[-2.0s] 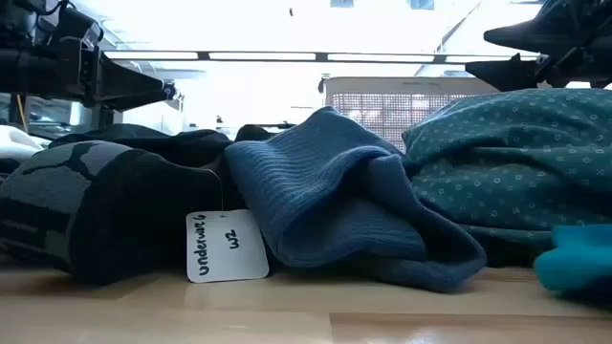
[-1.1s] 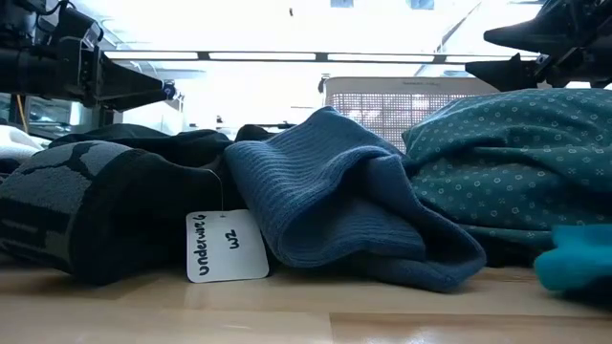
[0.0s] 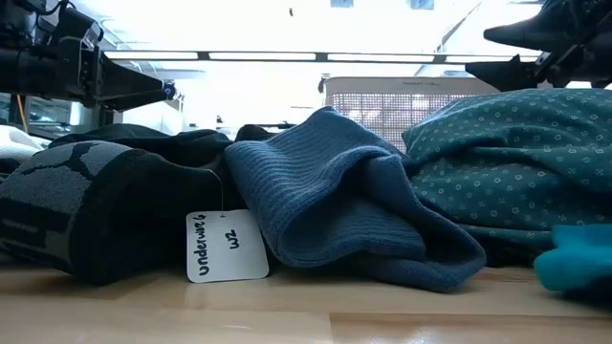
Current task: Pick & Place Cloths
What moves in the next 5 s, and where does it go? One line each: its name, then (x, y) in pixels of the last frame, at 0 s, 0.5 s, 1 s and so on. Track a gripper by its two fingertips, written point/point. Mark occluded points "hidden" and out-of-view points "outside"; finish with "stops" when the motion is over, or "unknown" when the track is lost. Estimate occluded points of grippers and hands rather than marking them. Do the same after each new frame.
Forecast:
green patterned garment: (516, 170) (516, 170) (516, 170) (516, 170) (516, 170) (516, 171) (516, 172) (518, 195) (516, 199) (492, 139) (454, 81)
robot's right gripper: (485, 37)/(467, 66) (480, 24)/(465, 63) outside/(465, 25) (587, 15)/(553, 54) outside/(591, 102) (606, 79)/(559, 101) (574, 94)/(509, 114) outside/(540, 213) (585, 240)/(576, 239) (492, 64)/(489, 69) outside

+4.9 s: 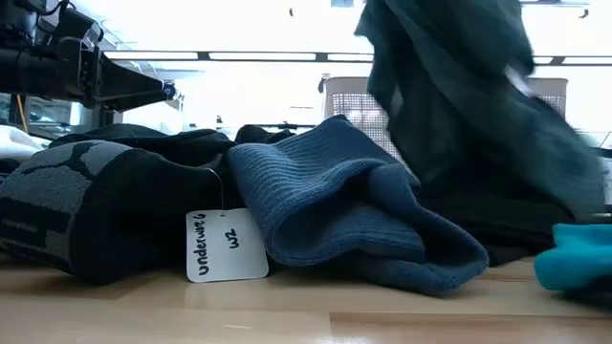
green patterned garment: (473, 91) (379, 44) (461, 29) (473, 41) (448, 48) (425, 64) (410, 113) (418, 147) (432, 162) (439, 167) (440, 167)
robot's right gripper: outside outside outside outside outside outside (394, 54)/(398, 54) (397, 116)/(400, 116) (423, 130)/(429, 129) (425, 125)/(439, 124) (438, 60)/(451, 70)

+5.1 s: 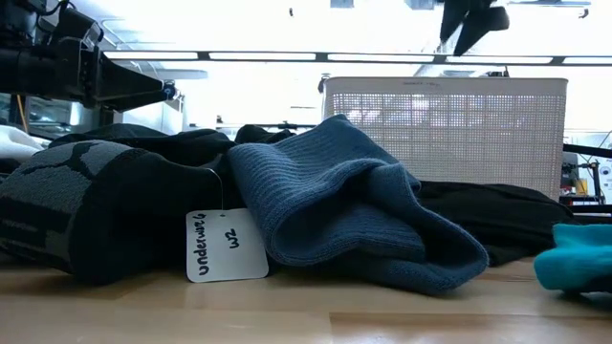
teal sock: (580, 260) (580, 260) (580, 260) (580, 260) (577, 260) (555, 230) (497, 84) (308, 65) (279, 81) (264, 83) (261, 72)
robot's left gripper: (166, 101)/(159, 92) (166, 101)/(159, 92) (166, 101)/(159, 92) (166, 101)/(159, 92) (166, 101)/(159, 92) (166, 101)/(159, 92) (166, 101)/(159, 92) (166, 98)/(160, 81) (162, 72)/(169, 52) (196, 81)/(206, 68) (224, 57)/(235, 49)
robot's right gripper: (443, 41)/(456, 56) outside/(511, 28) outside outside outside outside (530, 85)/(530, 85) (320, 65)/(320, 65) (284, 79)/(284, 79) (268, 79)/(268, 79) (267, 57)/(267, 57)

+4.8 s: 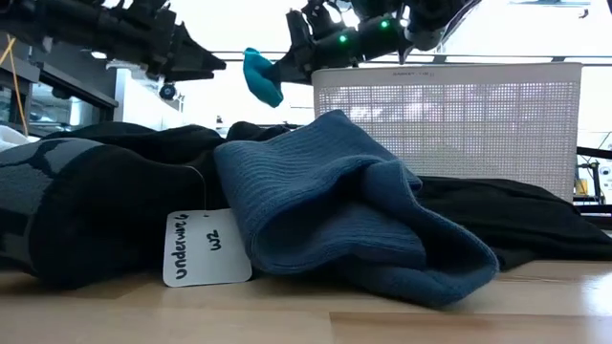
teal sock: (262, 77) (258, 64) (255, 51) (245, 51) (232, 59) (218, 67) (183, 97) hidden hidden hidden hidden
robot's left gripper: (217, 71)/(228, 62) (230, 30)/(241, 25) (249, 19)/(255, 27) (249, 30)/(254, 37) (250, 36)/(250, 36) (214, 62)/(214, 62) (169, 108)/(169, 108) (155, 141)/(155, 141) (158, 167)/(158, 167) (155, 150)/(168, 152) (186, 138)/(196, 133)
robot's right gripper: (267, 73)/(267, 73) (266, 48)/(266, 48) (258, 36)/(258, 36) (255, 31)/(255, 31) (255, 30)/(255, 31) (289, 26)/(298, 42) (297, 29)/(308, 45) (297, 28)/(307, 44) (297, 28)/(307, 44) (300, 33)/(310, 49) (303, 36)/(313, 52)

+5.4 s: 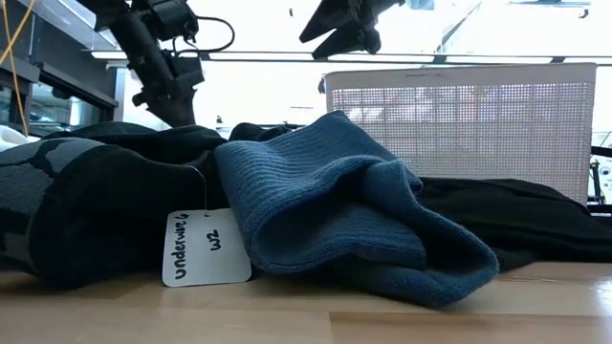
robot's left gripper: (187, 132)/(196, 131) (206, 121)/(206, 116) (178, 149)/(188, 143) (174, 181)/(188, 173) (185, 211)/(201, 205) (189, 216)/(194, 215) (177, 190)/(177, 190) (146, 111)/(146, 111) (140, 116)/(140, 116) (147, 137)/(147, 137) (152, 160)/(152, 160)
robot's right gripper: (305, 39)/(315, 55) (307, 41)/(317, 57) (320, 52)/(332, 67) (351, 36)/(360, 51) (407, 55)/(415, 68) (409, 82)/(422, 89) (408, 83)/(421, 89) (407, 82)/(420, 88) (404, 82)/(418, 88) (394, 71)/(399, 80) (371, 49)/(370, 64)

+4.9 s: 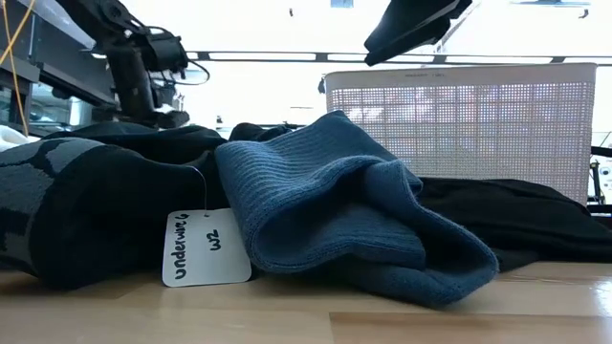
green patterned garment: (455, 172) (455, 172) (455, 172) (455, 172) (455, 172) (455, 172) hidden hidden (470, 179) stops
black garment: (501, 223) (501, 223) (501, 223) (502, 224) (504, 225) (505, 226) (505, 182) (483, 107) (405, 23) (415, 15) (392, 5)
blue ribbed sock: (349, 212) (349, 212) (349, 212) (349, 212) (349, 212) (349, 212) (353, 215) (361, 182) (394, 232) stops
white mesh laundry basket: (460, 144) (460, 144) (460, 144) (460, 144) (460, 144) (460, 144) (464, 144) (473, 143) stops
robot's left gripper: (153, 155)/(153, 155) (156, 174)/(159, 174) (150, 158)/(166, 162) (161, 128)/(176, 126) (161, 122)/(176, 119) stops
robot's right gripper: (374, 47)/(372, 62) (372, 50)/(371, 65) (400, 61)/(395, 80) (504, 142)/(480, 151) (491, 212)/(470, 210) (492, 247)/(486, 245) (481, 128)/(480, 128) outside outside outside outside

